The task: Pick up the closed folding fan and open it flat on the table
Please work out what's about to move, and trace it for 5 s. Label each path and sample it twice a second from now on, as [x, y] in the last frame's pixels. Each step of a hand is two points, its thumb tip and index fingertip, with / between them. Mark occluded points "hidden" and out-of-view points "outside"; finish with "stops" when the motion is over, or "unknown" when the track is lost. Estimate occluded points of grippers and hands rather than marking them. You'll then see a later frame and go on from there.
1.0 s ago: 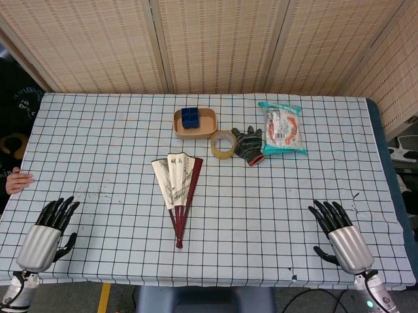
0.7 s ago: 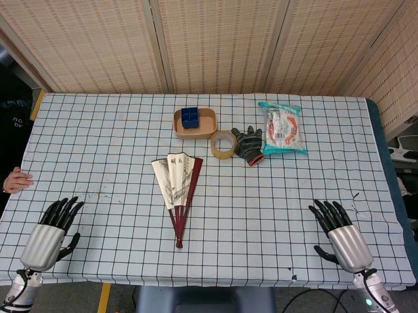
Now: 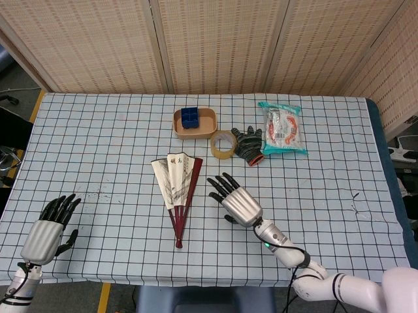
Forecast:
paper folding fan with dark red ribs: [178, 190] [178, 190] [178, 190] [177, 189] [174, 187] [165, 185] [146, 187] [141, 192] [153, 177] [161, 169] [188, 173]
left robot hand: [76, 230]/[80, 199] [76, 229]/[80, 198] [74, 228]/[78, 197] [73, 226]/[79, 197] [70, 222]/[82, 199] [99, 225]/[103, 204] [128, 210]/[125, 187] [132, 204]/[131, 192] [123, 209]/[125, 195] [114, 202]/[118, 190] [109, 200]/[113, 191]
right robot hand: [225, 217]/[209, 194] [202, 207]/[189, 188] [194, 207]/[182, 191] [187, 201]/[182, 190] [179, 198]/[175, 191] [169, 186]/[165, 181] [153, 185]/[149, 182] [152, 184]/[147, 181] [167, 173]/[162, 171] [193, 171]/[187, 166] [224, 182]/[219, 176]

